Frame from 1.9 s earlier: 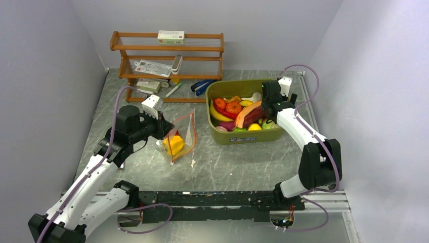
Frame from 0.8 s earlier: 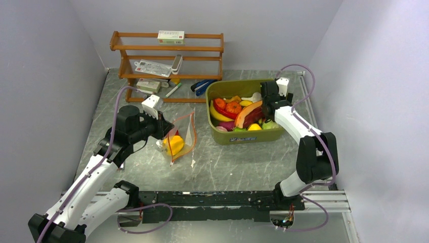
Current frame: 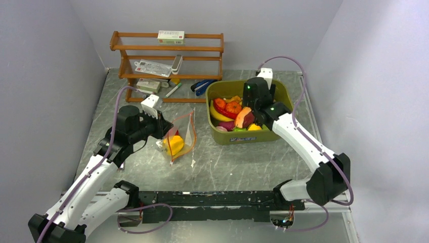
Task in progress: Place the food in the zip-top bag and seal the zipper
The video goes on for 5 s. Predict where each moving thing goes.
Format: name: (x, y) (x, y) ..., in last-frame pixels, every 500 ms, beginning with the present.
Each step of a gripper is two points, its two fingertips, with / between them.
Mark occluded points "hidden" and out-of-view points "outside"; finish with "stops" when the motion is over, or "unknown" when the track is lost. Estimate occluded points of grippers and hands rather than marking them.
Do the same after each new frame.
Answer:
pink peach: hidden (207, 114) (188, 134) (180, 139) (180, 137) (179, 145) stops
robot's right gripper: (249, 98)/(264, 99) (203, 118)/(217, 112) (178, 145)/(189, 134) (176, 142)/(187, 132) (175, 138)/(189, 126) (175, 137)/(189, 125) (189, 121)/(205, 111) (234, 97)/(250, 100) (249, 99)/(260, 108) (250, 100)/(260, 112) (251, 102)/(258, 112)

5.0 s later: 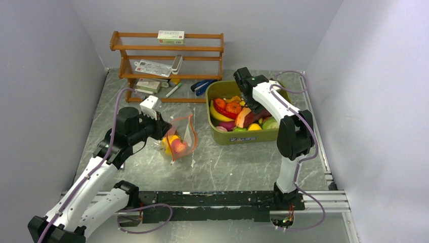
clear zip-top bag with orange zipper: (178, 138) (178, 138) (178, 138) (178, 138) (178, 138) (179, 137) (182, 135) (185, 132) (184, 131) (176, 128) (176, 134)
large orange and maroon food slice: (255, 114) (256, 115) (253, 114) (252, 108) (254, 100) (249, 98) (235, 109) (226, 126) (218, 143) (200, 145) (189, 138)
red apple: (171, 132) (171, 132) (171, 132) (171, 132) (171, 132) (171, 132) (173, 130) (178, 128) (182, 128) (171, 124) (170, 129)
robot's left gripper: (171, 125)/(172, 125) (171, 125)/(172, 125) (171, 125)/(172, 125) (171, 125)/(172, 125) (170, 125)/(171, 125) (173, 125)/(174, 125) (176, 118)/(177, 119) (176, 115)/(177, 115) (176, 114)/(176, 114) (166, 106)/(167, 107) (172, 117)/(173, 118)
robot's right gripper: (251, 102)/(258, 112) (254, 106)/(258, 113) (255, 106)/(256, 107) (256, 99)/(257, 99) (258, 95)/(259, 95) (251, 90)/(252, 90) (236, 105)/(236, 105) (228, 122)/(229, 122) (224, 134)/(224, 135) (200, 138)/(200, 138) (190, 129)/(190, 130)

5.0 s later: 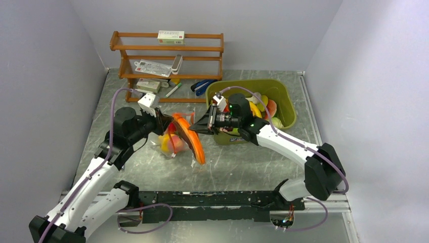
clear zip-top bag with orange zipper: (176, 134) (178, 134) (178, 133) (179, 135) (177, 137) (176, 137) (177, 138) (178, 138) (181, 136) stops
pink peach: (176, 144) (179, 144) (182, 143) (181, 144) (177, 147) (176, 148) (176, 149) (177, 149) (182, 148) stops
large orange and maroon food slice: (189, 138) (186, 135) (185, 131) (187, 135) (186, 138) (186, 139) (185, 139) (185, 135) (184, 127) (184, 121) (184, 123)
robot's left gripper: (172, 117)/(173, 118) (177, 121)/(178, 121) (178, 123)/(179, 123) (176, 121)/(177, 121) (177, 120)/(178, 121) (177, 119)/(178, 120) (177, 120)/(178, 120) (178, 123)/(179, 124) (183, 128)/(184, 128) (184, 132)/(185, 133) (186, 136)/(187, 136)
robot's right gripper: (190, 129)/(190, 130) (186, 125)/(187, 125) (184, 120)/(186, 122) (193, 116)/(199, 118) (199, 146)/(207, 144) (192, 159)/(201, 157) (191, 156)/(197, 154) (190, 146)/(191, 146) (186, 140)/(188, 140) (188, 135)/(189, 135) (188, 137)/(190, 137)

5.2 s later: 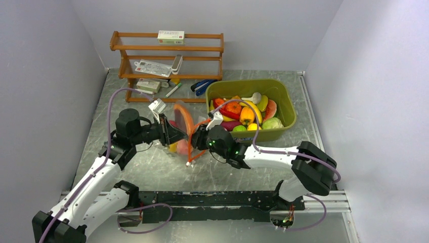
clear zip-top bag with orange zipper: (185, 135) (183, 137) (180, 136) (177, 133) (175, 129) (175, 130) (178, 133) (181, 136) (182, 138) stops
large orange and maroon food slice: (184, 124) (183, 129) (181, 128) (180, 126) (180, 124) (180, 124) (182, 127) (185, 131) (188, 137) (190, 140) (191, 141)
yellow bell pepper: (176, 144) (173, 144) (170, 141) (166, 138) (162, 135) (162, 134) hidden hidden (171, 146) stops
red apple: (172, 127) (170, 128) (167, 126) (163, 124) (159, 122) (159, 121) hidden hidden hidden hidden hidden
robot's left gripper: (187, 135)/(187, 135) (179, 132)/(187, 135) (174, 134)/(182, 136) (175, 139)/(185, 144) (172, 144)/(184, 147) (174, 141)/(175, 141) (176, 137)/(178, 138) (179, 135)/(180, 135) (180, 135)/(182, 135) (181, 134)/(183, 134) (184, 136)/(185, 136)
robot's right gripper: (188, 137)/(191, 137) (184, 140)/(190, 139) (180, 139)/(183, 139) (177, 131)/(180, 132) (177, 130)/(179, 131) (176, 131)/(181, 132) (178, 130)/(191, 131) (183, 124)/(194, 123) (198, 106)/(210, 104) (230, 94)/(242, 93) (258, 96)/(270, 98)

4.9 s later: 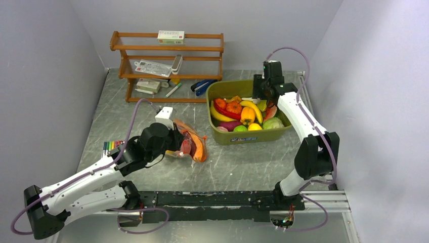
white oyster mushroom: (253, 98) (253, 98) (253, 98) (257, 97) (246, 95) (228, 107) (211, 135) (199, 141) (192, 137) (186, 135) hidden
robot's left gripper: (183, 136)/(184, 136) (184, 137)/(185, 137) (185, 138)/(186, 138) (183, 138)/(184, 138) (181, 138)/(183, 138) (182, 135)/(183, 135) (184, 132)/(185, 132) (185, 133)/(186, 133) (183, 134)/(185, 134) (179, 135)/(180, 135) (176, 140)/(177, 140)
robot's right gripper: (255, 95)/(267, 96) (255, 98)/(265, 99) (257, 97)/(263, 98) (260, 97)/(260, 97) (255, 92)/(256, 92) (234, 109)/(235, 108) (218, 142)/(219, 141) (206, 141)/(207, 141) (191, 140)/(192, 140) (178, 135)/(180, 133) (172, 128)/(177, 125)

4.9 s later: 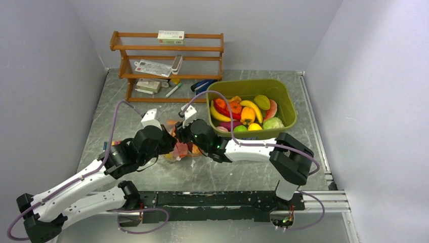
robot's left gripper: (175, 140)/(176, 139) (178, 140)/(180, 140) (180, 141)/(181, 141) (184, 141)/(185, 141) stops
robot's right gripper: (173, 129)/(178, 125) (176, 134)/(181, 129) (195, 131)/(202, 126) (216, 93)/(229, 88) (238, 96)/(250, 93) (231, 100)/(243, 98) (231, 100)/(243, 98) (230, 101)/(243, 99) (235, 100)/(240, 99) (239, 98)/(244, 97) (231, 100)/(244, 99)

